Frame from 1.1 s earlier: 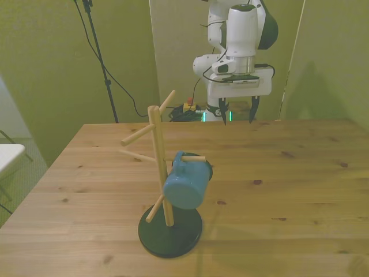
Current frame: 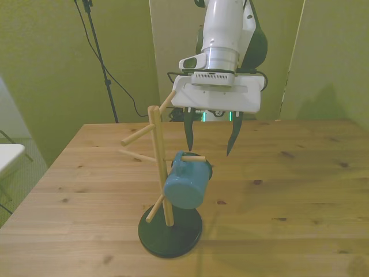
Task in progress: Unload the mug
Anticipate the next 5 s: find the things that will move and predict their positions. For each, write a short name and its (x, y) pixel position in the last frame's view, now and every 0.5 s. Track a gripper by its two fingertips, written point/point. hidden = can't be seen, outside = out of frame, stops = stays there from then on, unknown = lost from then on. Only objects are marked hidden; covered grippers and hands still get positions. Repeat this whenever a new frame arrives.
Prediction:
blue enamel mug: (188, 180) (188, 180) (188, 180) (188, 180) (188, 180) (189, 178) (193, 172) (208, 165) (273, 162) (268, 160) (245, 159)
gripper: (193, 148)/(227, 152) (184, 156)/(220, 163) (181, 174)/(218, 182) (187, 177)/(219, 184) (196, 179)/(214, 183) (208, 182)/(211, 182) (214, 176)/(214, 176) (231, 167)/(231, 167) (300, 165)/(300, 165) (274, 134)/(274, 134) (244, 152)/(244, 152)

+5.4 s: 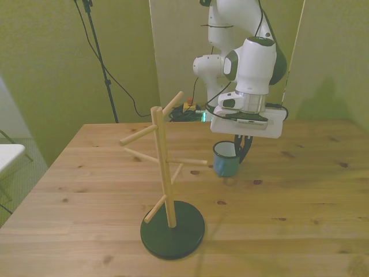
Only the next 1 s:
gripper: (240, 160)/(240, 160) (240, 159)/(241, 159) (229, 146)/(244, 147)

